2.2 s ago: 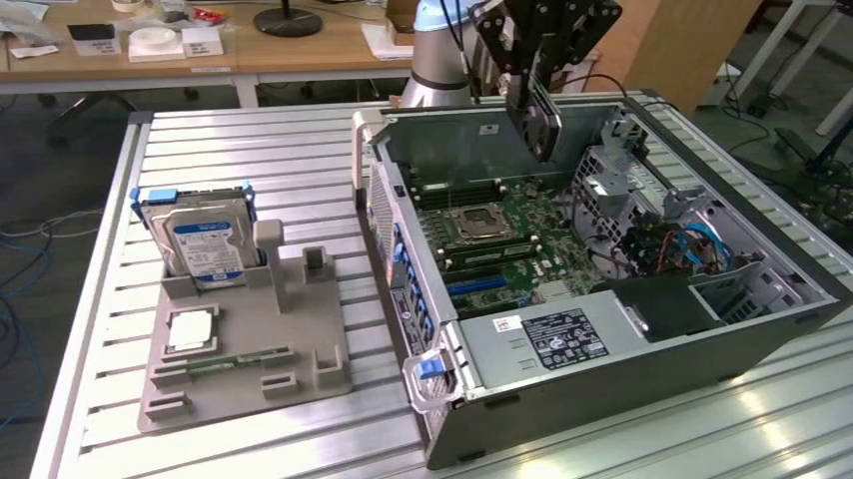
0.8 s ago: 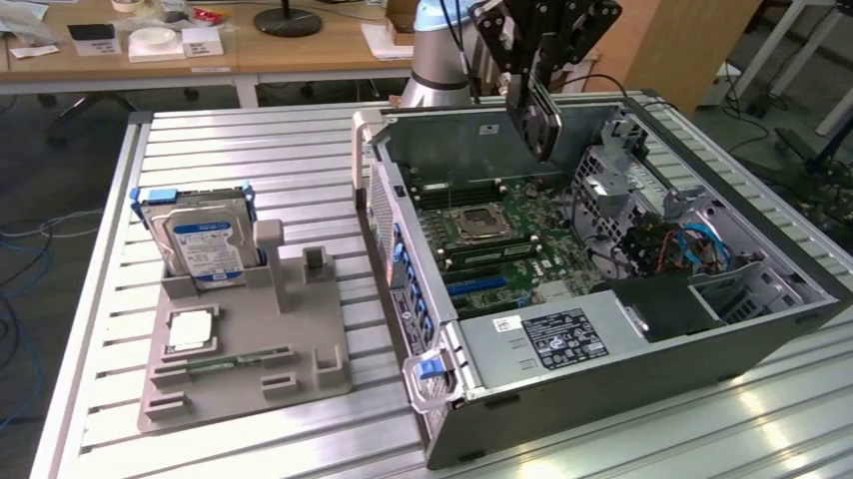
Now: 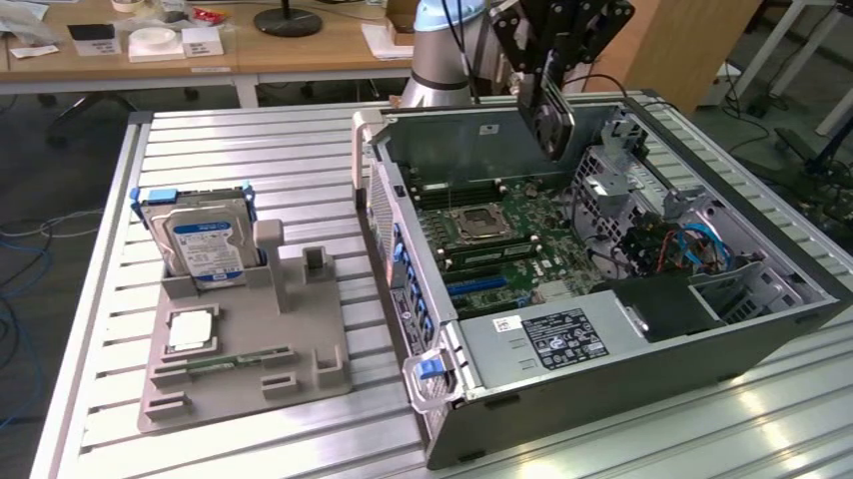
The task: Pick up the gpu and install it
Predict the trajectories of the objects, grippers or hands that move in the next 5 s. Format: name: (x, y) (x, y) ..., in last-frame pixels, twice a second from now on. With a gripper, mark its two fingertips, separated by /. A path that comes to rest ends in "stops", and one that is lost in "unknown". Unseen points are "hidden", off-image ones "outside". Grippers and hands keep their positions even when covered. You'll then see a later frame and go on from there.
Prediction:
graphics card: (541, 100) (558, 98) (576, 97) (584, 97) (592, 97) (599, 96) (607, 96) (618, 96) (626, 96) stops
gripper: (544, 99)/(528, 101) (560, 98)/(545, 100) (579, 97)/(564, 99) (592, 96)/(578, 98) (595, 96)/(580, 98) (604, 96)/(590, 98) (611, 96)/(597, 97) (623, 96)/(610, 97) (635, 95)/(622, 96) stops

